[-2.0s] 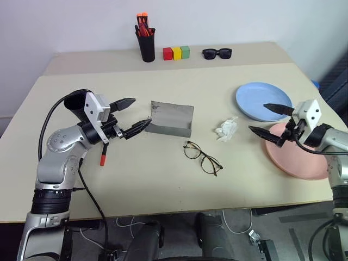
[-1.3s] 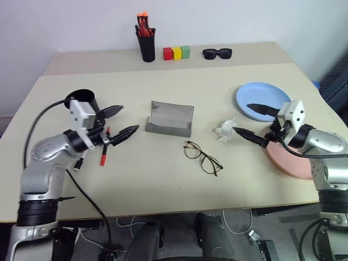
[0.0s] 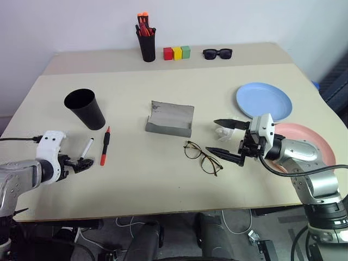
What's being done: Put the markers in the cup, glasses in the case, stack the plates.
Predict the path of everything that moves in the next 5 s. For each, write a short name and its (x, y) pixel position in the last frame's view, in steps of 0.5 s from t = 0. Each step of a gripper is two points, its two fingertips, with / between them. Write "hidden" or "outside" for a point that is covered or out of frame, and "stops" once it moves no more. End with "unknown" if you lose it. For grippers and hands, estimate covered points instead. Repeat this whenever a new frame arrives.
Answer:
white marker with black cap: (84, 154) (86, 155) (80, 106) (68, 45) (64, 67) (74, 88) hidden hidden hidden hidden hidden
red and black marker: (105, 146) (105, 146) (105, 146) (105, 146) (105, 146) (105, 146) (105, 146) (105, 146) (105, 146) (105, 146) (121, 144)
left gripper: (79, 163)/(94, 161) (81, 159)/(88, 158) (76, 110)/(82, 111) (65, 50)/(73, 51) (62, 70)/(69, 70) (68, 84)/(77, 85) (75, 80)/(99, 86) (91, 115)/(117, 115) (100, 134)/(120, 132) (106, 136)/(117, 136) (122, 134)/(129, 133)
right gripper: (213, 121)/(205, 147) (215, 120)/(206, 145) (217, 114)/(207, 139) (219, 107)/(209, 131) (219, 106)/(209, 131) (218, 107)/(208, 132) (217, 107)/(207, 131) (215, 106)/(205, 131) stops

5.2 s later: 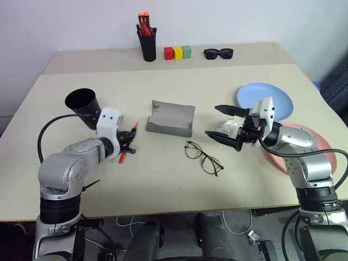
red and black marker: (128, 143) (91, 86) (61, 65) hidden hidden (91, 107) stops
gray glasses case: (170, 119) (170, 119) (170, 119) (170, 119) (170, 119) (170, 119) (161, 126) (153, 136) (145, 150) stops
left gripper: (129, 132)/(135, 131) (88, 74)/(94, 72) (55, 54)/(63, 53) (61, 58)/(83, 61) (98, 76)/(120, 87) (163, 112)/(168, 132) (157, 127)/(163, 139) (151, 144)/(155, 150) (149, 153)/(150, 171) (141, 139)/(145, 164) (121, 137)/(131, 162)
right gripper: (214, 107)/(204, 132) (213, 107)/(204, 131) (212, 107)/(204, 130) (212, 107)/(204, 130) (212, 106)/(204, 130) (214, 107)/(204, 131) (214, 107)/(204, 131) (215, 108)/(204, 131) (214, 112)/(204, 136) (204, 127)/(194, 149) (206, 141)/(196, 158)

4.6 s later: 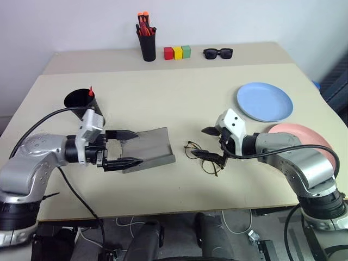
gray glasses case: (146, 151) (146, 151) (146, 151) (146, 151) (147, 151) (153, 153) (157, 154) (160, 154) stops
tortoiseshell eyeglasses: (203, 158) (203, 158) (198, 141) (164, 131) (148, 140) (156, 151) (159, 154) (162, 157) stops
left gripper: (139, 135)/(144, 161) (116, 137)/(128, 162) (110, 135)/(122, 159) (103, 133)/(118, 157) (102, 132)/(117, 156) (104, 128)/(119, 150) (111, 120)/(125, 138) (118, 113)/(130, 127) (132, 116)/(141, 126) (150, 127)/(155, 132) (155, 135)/(158, 139)
right gripper: (201, 130)/(191, 152) (208, 144)/(197, 159) (198, 134)/(194, 141) (164, 129)/(161, 133) (148, 139)/(145, 143) (159, 144)/(155, 149) (168, 132)/(162, 144) (177, 120)/(169, 138) (184, 114)/(174, 133) (190, 111)/(178, 128) (190, 110)/(178, 128)

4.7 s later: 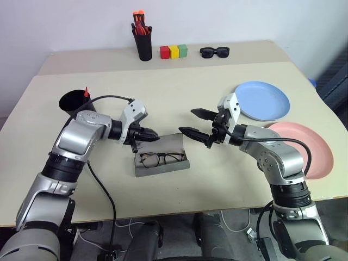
gray glasses case: (162, 156) (162, 157) (162, 159) (162, 162) stops
pink plate: (300, 151) (300, 151) (300, 151) (300, 151) (300, 151) (300, 151) (300, 151) (294, 134) (286, 113) (278, 92) (263, 97)
left gripper: (157, 134)/(160, 138) (154, 136)/(157, 140) (152, 138)/(155, 142) (151, 145)/(154, 149) (149, 124)/(156, 135) (142, 103)/(152, 121) (146, 110)/(153, 132) (145, 108)/(153, 129) (144, 104)/(154, 126) (144, 101)/(154, 123) (141, 104)/(153, 126)
right gripper: (190, 110)/(178, 128) (189, 110)/(177, 128) (188, 110)/(176, 127) (188, 109)/(176, 127) (195, 104)/(182, 121) (214, 96)/(199, 111) (272, 135)/(253, 147) (273, 129)/(258, 138) (268, 114)/(259, 120) (263, 98)/(259, 103) (251, 91)/(242, 98)

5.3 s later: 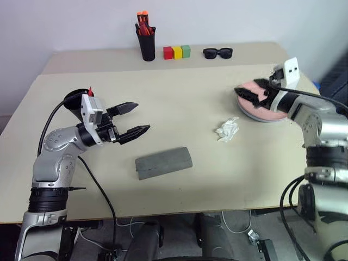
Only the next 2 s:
crumpled white tissue: (227, 129) (227, 129) (236, 106) (252, 98) (265, 101)
left gripper: (139, 104)/(151, 126) (139, 103)/(150, 126) (139, 104)/(150, 126) (138, 106)/(151, 127) (133, 113)/(146, 134)
right gripper: (253, 80)/(234, 89) (235, 117)/(220, 129) (237, 106)/(229, 113) (252, 91)/(240, 96) (235, 101)/(223, 116)

